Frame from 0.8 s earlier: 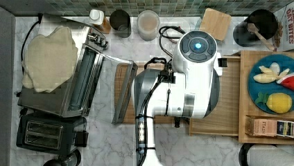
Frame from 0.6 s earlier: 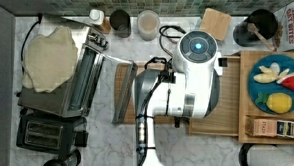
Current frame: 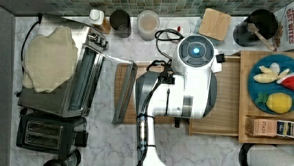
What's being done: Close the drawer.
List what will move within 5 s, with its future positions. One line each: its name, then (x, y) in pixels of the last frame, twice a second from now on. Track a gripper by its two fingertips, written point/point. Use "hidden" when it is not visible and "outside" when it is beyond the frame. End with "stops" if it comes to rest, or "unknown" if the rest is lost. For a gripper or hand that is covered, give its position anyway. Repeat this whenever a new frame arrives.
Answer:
wooden drawer with black handle: (216, 95) (216, 95) (216, 95) (216, 95) (216, 95) (216, 95) (216, 95) (229, 95) (246, 96) (255, 96) (264, 96)
gripper: (184, 78)/(180, 75) (181, 84)/(177, 82) (175, 80)/(171, 78) (170, 84)/(166, 83) (168, 84)/(164, 83) (168, 90)/(165, 90) (175, 93)/(171, 92) (188, 94)/(184, 93) (206, 95)/(202, 95) (224, 97)/(220, 96) (225, 96)/(221, 96)

